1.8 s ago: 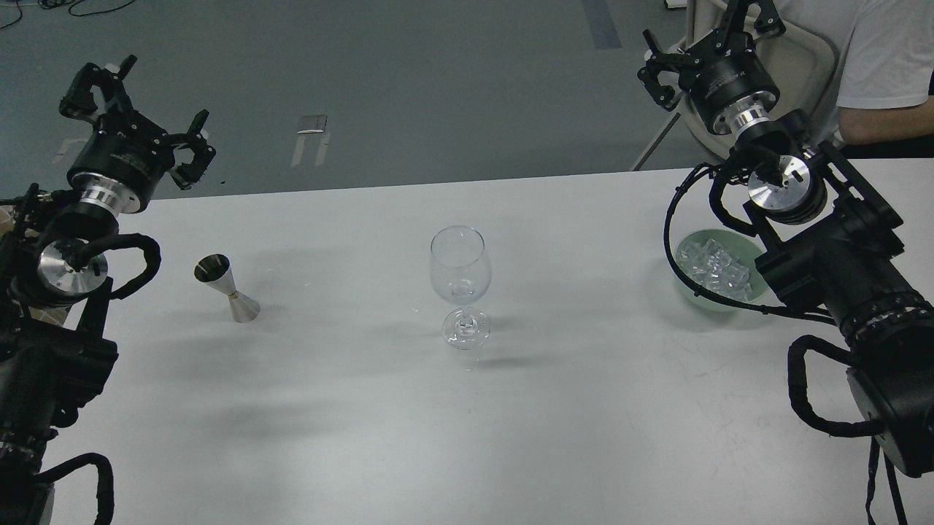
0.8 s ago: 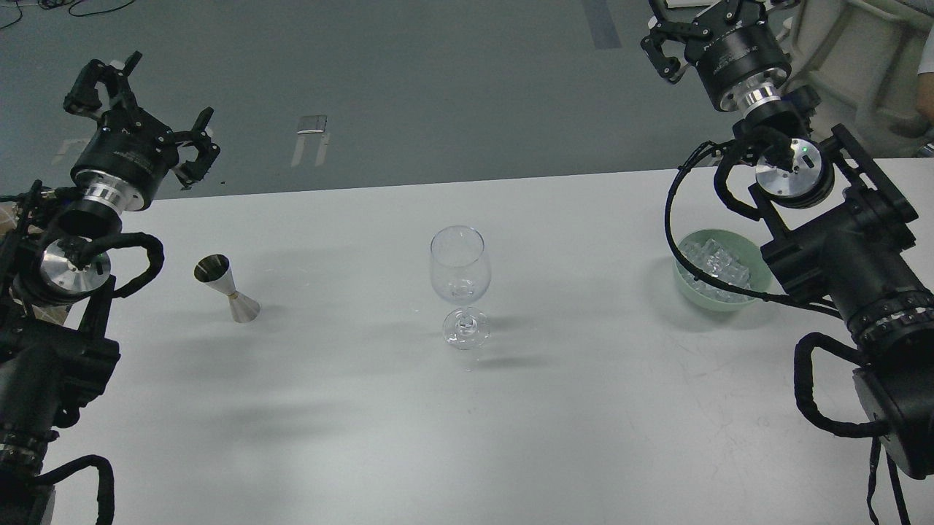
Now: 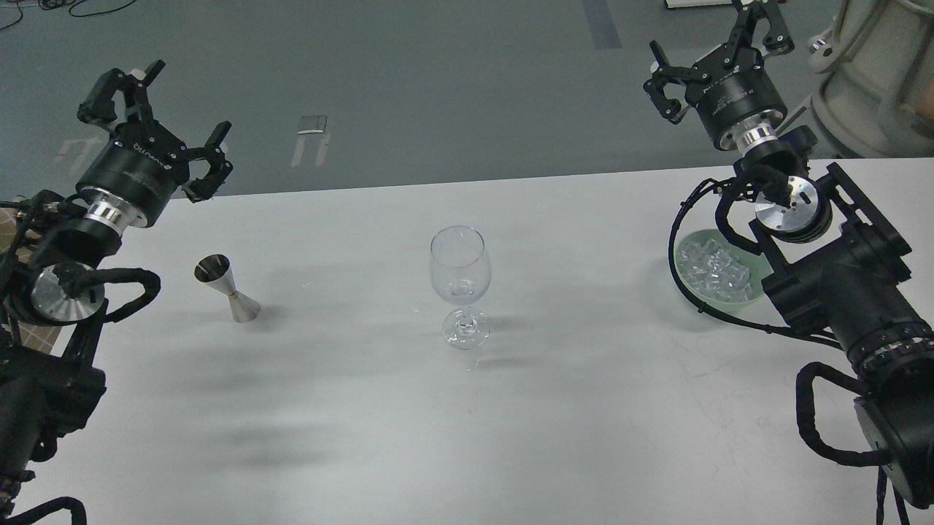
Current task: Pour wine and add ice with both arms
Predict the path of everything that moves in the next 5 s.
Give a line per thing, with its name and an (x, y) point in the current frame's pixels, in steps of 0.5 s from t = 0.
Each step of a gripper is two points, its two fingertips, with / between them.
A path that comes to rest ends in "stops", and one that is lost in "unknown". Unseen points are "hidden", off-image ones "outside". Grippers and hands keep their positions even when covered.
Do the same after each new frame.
robot's left gripper: (157, 69)/(219, 125) (105, 151)/(173, 204) (81, 220)/(161, 262) (129, 227)/(200, 270) (145, 244)/(214, 283) (137, 271)/(193, 284) (119, 283)/(165, 288) (128, 302)/(173, 305) (187, 301)/(230, 309) (199, 293)/(240, 301) (203, 296)/(242, 303)
robot's right gripper: outside/(658, 49) (734, 16)/(666, 65) (741, 28)/(673, 76) (741, 29)/(673, 77) (740, 35)/(673, 82) (737, 41)/(671, 87) (738, 54)/(673, 100) (740, 60)/(676, 105) (742, 72)/(678, 116) stops

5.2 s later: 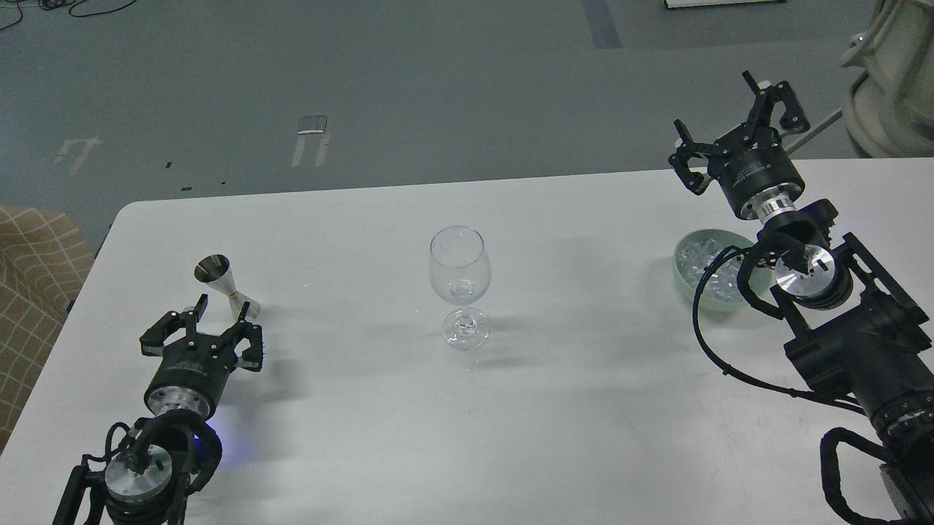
metal jigger: (228, 289) (230, 286) (231, 284) (230, 284) (227, 280) (215, 273) (203, 259) (210, 218) (256, 186) (303, 192) (338, 199)
robot's left gripper: (205, 297)/(244, 304) (211, 288)/(249, 293) (212, 287)/(249, 292) (217, 274)/(252, 279) (209, 264)/(239, 268) (208, 261)/(224, 263) (205, 245)/(213, 246) (220, 206)/(227, 207) (271, 177)/(277, 179) (322, 193)/(328, 195) (340, 191)/(346, 194)
robot's right gripper: (743, 79)/(680, 123) (742, 80)/(679, 124) (739, 76)/(677, 121) (739, 83)/(677, 127) (739, 79)/(678, 123) (740, 83)/(679, 127) (738, 86)/(678, 130) (741, 89)/(681, 134) (741, 93)/(681, 137) stops

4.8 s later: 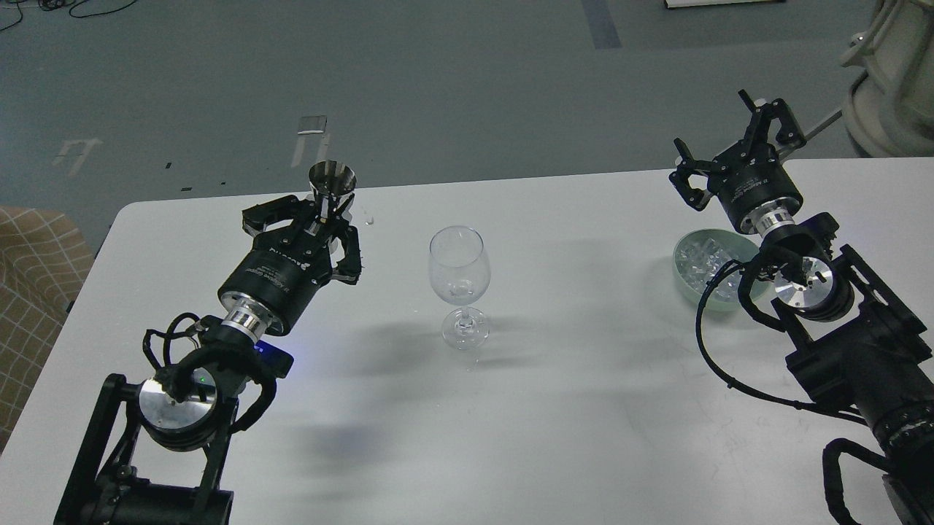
metal jigger: (328, 195) (359, 208) (382, 206) (404, 199) (414, 196) (414, 193) (407, 181) (405, 172) (423, 176) (423, 181) (422, 184)
robot's left gripper: (337, 189)/(343, 192) (371, 202)/(376, 206) (390, 204)/(396, 208) (411, 193)/(416, 197) (420, 186)/(425, 190) (423, 177)/(427, 182) (415, 155)/(419, 160) (411, 154)/(415, 159) (436, 161)/(440, 167) (421, 161)/(425, 167) (425, 162)/(427, 168)
robot's right gripper: (739, 98)/(680, 141) (741, 101)/(681, 144) (742, 115)/(683, 157) (742, 112)/(683, 154) (743, 117)/(684, 159) (744, 116)/(685, 158) (745, 114)/(686, 156) (752, 114)/(692, 156) stops

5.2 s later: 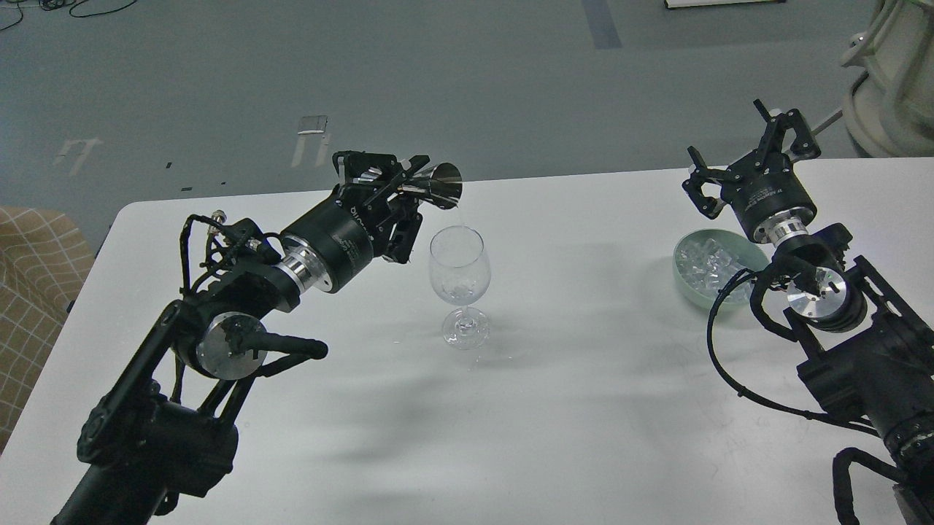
metal jigger: (425, 185) (407, 195) (415, 201) (420, 196) (429, 194) (433, 201) (428, 199) (421, 172) (290, 162) (177, 222) (180, 247)
robot's left gripper: (426, 162)/(428, 168) (410, 171)/(412, 177) (417, 175)/(418, 181) (424, 172)/(425, 178) (430, 153)/(431, 160) (432, 169)/(432, 174) (429, 166)/(429, 171) (425, 142)/(425, 148) (275, 119)/(278, 123) (174, 231)/(180, 233) (180, 243)/(189, 246)
robot's right gripper: (754, 107)/(694, 149) (754, 108)/(693, 150) (754, 108)/(694, 150) (756, 109)/(695, 151) (759, 109)/(698, 151) (761, 108)/(699, 150) (764, 105)/(702, 147) (768, 104)/(706, 146) (773, 104)/(711, 146) (783, 102)/(722, 147) (781, 104)/(720, 148)

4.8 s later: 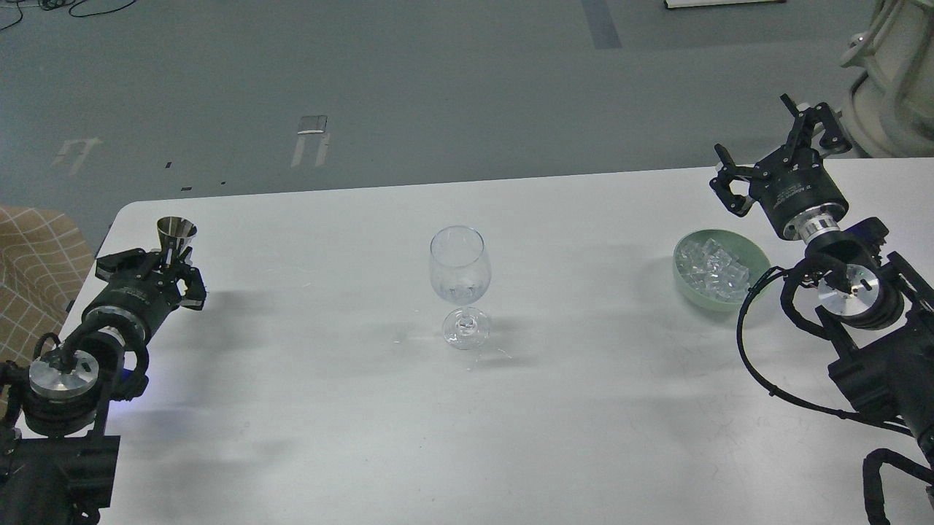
metal jigger: (175, 248) (188, 247) (202, 246) (209, 246) (212, 255) (217, 266) stops
robot's left gripper: (176, 245)/(182, 247) (191, 228)/(201, 231) (201, 219)/(220, 223) (202, 229)/(222, 233) (201, 229)/(228, 234) (191, 229)/(232, 237) (188, 229)/(234, 238) (153, 184)/(221, 201) (106, 99)/(180, 148) (64, 110)/(134, 164) (12, 94)/(99, 140)
robot's right gripper: (782, 102)/(720, 147) (783, 106)/(722, 151) (794, 104)/(733, 149) (792, 104)/(730, 149) (792, 107)/(731, 152) (792, 108)/(731, 153) (792, 111)/(731, 156) (792, 111)/(731, 155) (768, 53)/(711, 108) (716, 32)/(701, 94) (726, 69)/(768, 88)

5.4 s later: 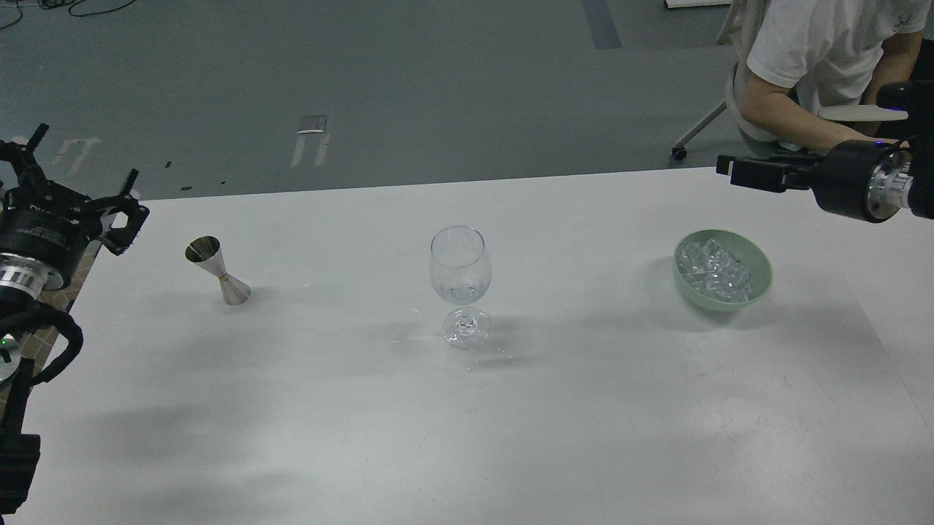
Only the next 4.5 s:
clear ice cube: (715, 260) (715, 260) (715, 260) (714, 260) (709, 257) (704, 223) (687, 182) (599, 171) (464, 181) (433, 203)
robot's left gripper: (47, 131)/(130, 171) (54, 143)/(135, 182) (72, 156)/(151, 192) (73, 166)/(151, 200) (81, 183)/(156, 214) (81, 173)/(157, 205) (80, 167)/(156, 200) (79, 162)/(156, 195) (70, 160)/(149, 193) (69, 161)/(148, 194)
robot's right gripper: (719, 178)/(772, 170) (699, 242)/(750, 225) (695, 267)/(736, 248) (702, 273)/(721, 265) (702, 277)/(709, 273) (718, 199)/(718, 199) (687, 204)/(687, 204) (582, 167)/(582, 167) (440, 207)/(440, 207) (432, 217)/(432, 217)

